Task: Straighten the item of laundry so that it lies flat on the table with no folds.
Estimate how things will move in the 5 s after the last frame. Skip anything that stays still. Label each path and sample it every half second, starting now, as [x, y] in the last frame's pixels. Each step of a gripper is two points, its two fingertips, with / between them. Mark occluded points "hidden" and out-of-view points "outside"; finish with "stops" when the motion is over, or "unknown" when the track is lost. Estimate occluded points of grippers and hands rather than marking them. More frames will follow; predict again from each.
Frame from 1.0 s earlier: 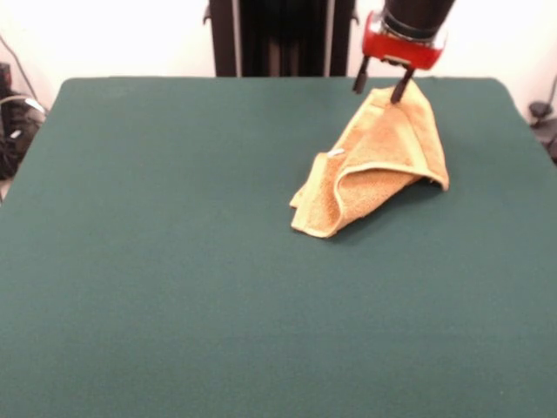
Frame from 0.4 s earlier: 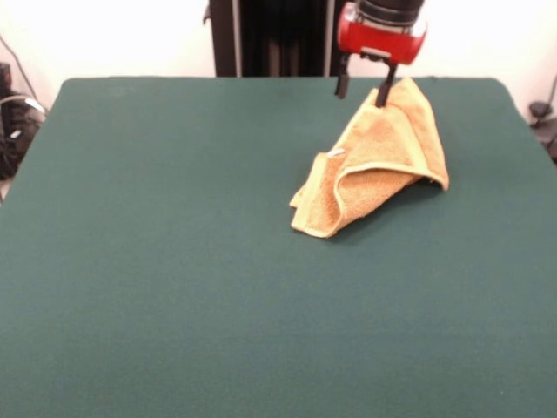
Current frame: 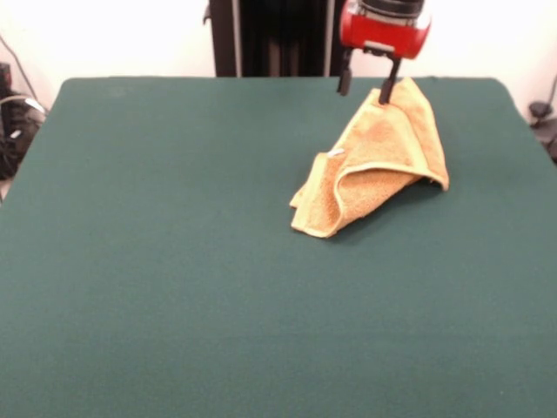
red and black gripper: [343, 94]/[384, 103] [343, 94]/[384, 103] [348, 94]/[389, 102] [363, 93]/[404, 100] [375, 95]/[417, 103] [377, 96]/[420, 103] [380, 87]/[422, 93] [386, 84]/[428, 90] [388, 84]/[430, 90] [378, 84]/[420, 91] [360, 87]/[403, 94]

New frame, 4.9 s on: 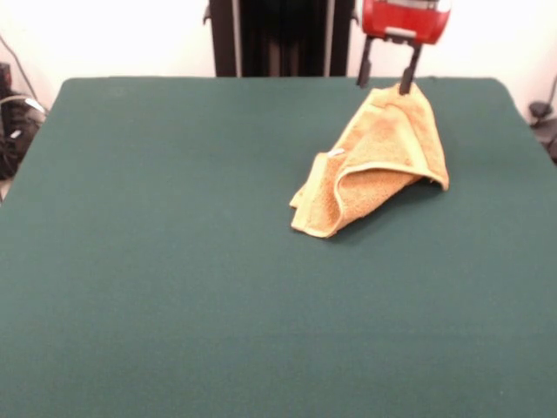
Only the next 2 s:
red and black gripper: [361, 86]/[404, 93] [357, 89]/[399, 96] [359, 92]/[402, 98] [366, 95]/[408, 101] [367, 96]/[409, 102]

